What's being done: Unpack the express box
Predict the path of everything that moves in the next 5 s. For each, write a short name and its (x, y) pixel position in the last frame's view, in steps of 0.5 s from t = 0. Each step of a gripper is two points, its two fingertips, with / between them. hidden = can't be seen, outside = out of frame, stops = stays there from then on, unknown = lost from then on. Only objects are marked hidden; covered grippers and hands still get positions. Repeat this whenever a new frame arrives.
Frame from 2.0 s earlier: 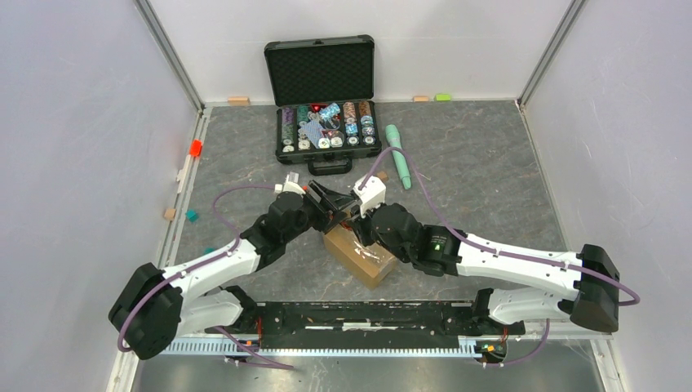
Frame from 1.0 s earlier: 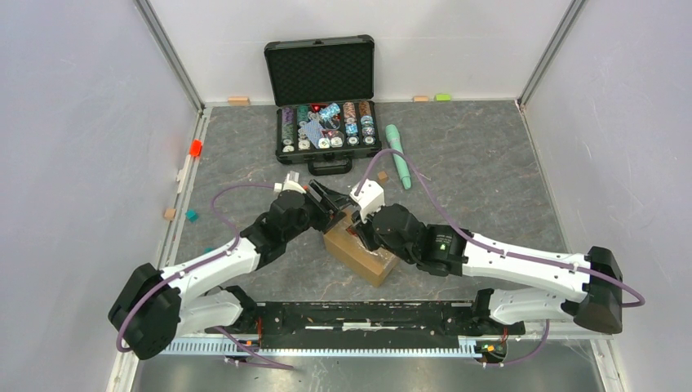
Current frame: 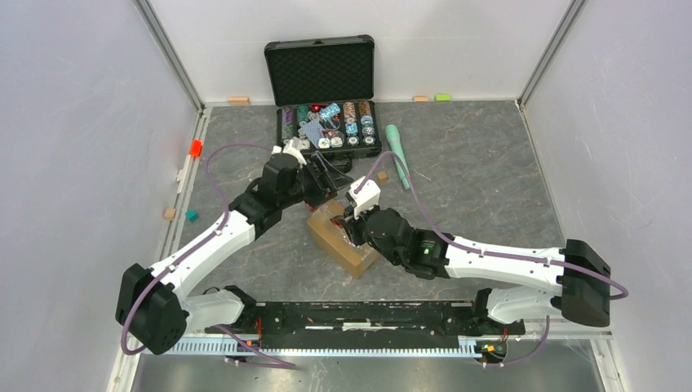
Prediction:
brown cardboard box: (343, 238) (345, 240) (345, 240) (344, 240) (343, 240) (341, 237) (335, 225) (331, 221) (334, 224) stops
red utility knife: (342, 223) (342, 221) (344, 222) (350, 228) (357, 235) (360, 237) (354, 225) (348, 218) (351, 221) (356, 226) (360, 228)
robot's left gripper: (337, 192)/(352, 181) (339, 206)/(350, 193) (339, 206)/(350, 193) (339, 206)/(350, 193) (340, 205)/(350, 193) (335, 198)/(345, 185) (314, 190)/(330, 178) (337, 186)/(353, 176) (343, 200)/(355, 189) stops
robot's right gripper: (341, 217)/(346, 213) (340, 216)/(345, 212) (342, 220)/(347, 216) (349, 227)/(353, 223) (359, 235)/(363, 231) (363, 236)/(367, 232) (353, 218)/(358, 214) (347, 215)/(352, 211) (349, 217)/(354, 213) (355, 221)/(359, 217) (360, 227)/(365, 223)

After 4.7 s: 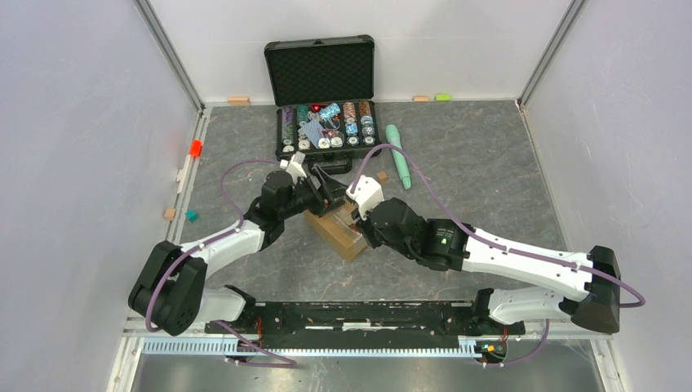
red utility knife: (358, 226) (361, 230) (362, 230) (364, 234) (366, 236) (367, 236) (367, 236) (367, 236) (368, 236) (370, 235) (374, 237)
robot's left gripper: (343, 200)/(353, 190) (343, 200)/(353, 189) (343, 199)/(353, 189) (343, 198)/(352, 187) (342, 197)/(352, 187) (342, 205)/(354, 194) (358, 213)/(369, 200) (359, 224)/(370, 211) (362, 224)/(373, 213) (368, 224)/(378, 216) (368, 223)/(377, 219)
robot's right gripper: (357, 224)/(362, 219) (363, 230)/(367, 226) (364, 231)/(369, 227) (372, 238)/(376, 234) (379, 248)/(384, 244) (378, 248)/(383, 244) (378, 249)/(383, 244) (377, 244)/(381, 240) (375, 240)/(380, 235) (382, 240)/(385, 235) (387, 241)/(390, 236)

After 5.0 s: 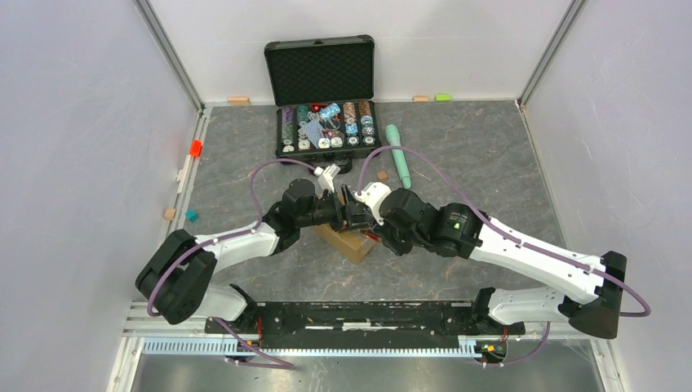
red utility knife: (374, 237) (381, 238) (381, 243) (384, 255) (386, 252) (383, 225) (382, 205) (380, 205) (376, 212) (370, 223) (372, 221)
robot's left gripper: (368, 223)/(377, 219) (367, 223)/(377, 219) (361, 197)/(373, 202) (379, 240)/(380, 258) (382, 264)/(382, 265) (377, 230)/(377, 231) (377, 211)/(377, 212) (379, 209)/(379, 210) (357, 198)/(367, 203) (317, 224)/(340, 223) (326, 239)/(347, 233)
robot's right gripper: (386, 240)/(390, 236) (397, 247)/(401, 242) (396, 251)/(399, 246) (393, 261)/(395, 256) (392, 263)/(394, 257) (385, 204)/(410, 180) (377, 190)/(391, 171) (373, 189)/(377, 182) (381, 186)/(383, 183) (366, 205)/(370, 200) (367, 206)/(371, 201)

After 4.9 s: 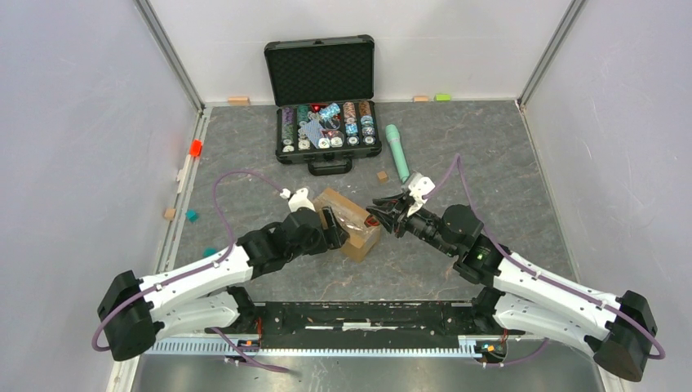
robot's right gripper: (367, 205)/(371, 201) (364, 211)/(367, 206) (363, 212)/(366, 207) (363, 213)/(367, 208) (366, 215)/(369, 210) (370, 217)/(374, 213) (372, 217)/(375, 213) (375, 219)/(379, 215) stops

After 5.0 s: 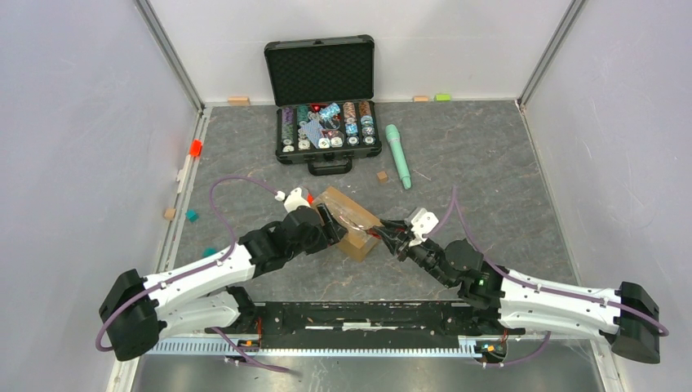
brown cardboard box: (349, 223) (349, 223) (349, 223) (349, 223) (349, 223) (349, 223) (349, 223) (341, 229) (337, 231) (342, 231) (344, 232)
red utility knife: (375, 233) (374, 232) (374, 231) (374, 231) (374, 231) (374, 232) (373, 232) (365, 234) (363, 235) (362, 226) (353, 217)
robot's left gripper: (327, 237)/(344, 230) (328, 237)/(345, 229) (328, 237)/(346, 229) (328, 237)/(346, 229) (328, 237)/(346, 229) (329, 236)/(346, 228) (328, 236)/(346, 228) (310, 226)/(334, 220) (291, 201)/(310, 199) (305, 204)/(315, 202) (302, 229)/(308, 227)
robot's right gripper: (375, 224)/(379, 220) (373, 224)/(377, 219) (371, 224)/(375, 219) (371, 224)/(375, 219) (370, 224)/(374, 219) (373, 227)/(377, 223) (372, 227)/(376, 223) (360, 227)/(363, 222) (357, 227)/(361, 222) (358, 215)/(362, 211) (350, 202)/(355, 197)

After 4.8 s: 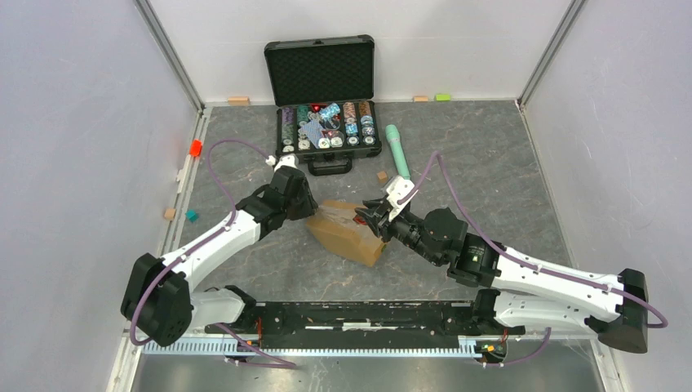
brown cardboard box: (346, 232) (341, 232) (338, 233) (346, 236) (351, 237) (352, 235) (353, 234) (360, 233) stops
red utility knife: (361, 220) (343, 214) (326, 209) (318, 207) (310, 205) (332, 191) hidden hidden hidden hidden hidden
robot's left gripper: (308, 207)/(315, 205) (301, 231)/(307, 229) (285, 227)/(300, 222) (294, 215)/(313, 210) (302, 223)/(318, 219) (297, 201)/(315, 202) (320, 214)/(335, 218) (332, 228)/(346, 232) (351, 237)/(364, 240) (330, 224)/(350, 226) (320, 199)/(343, 204)
robot's right gripper: (356, 207)/(361, 202) (341, 200)/(346, 195) (315, 198)/(319, 192) (305, 200)/(308, 195) (307, 203)/(311, 198) (313, 171)/(318, 167) (400, 183)/(406, 180) (387, 209)/(393, 207) (375, 186)/(380, 183) (369, 183)/(373, 180) (384, 167)/(389, 163)

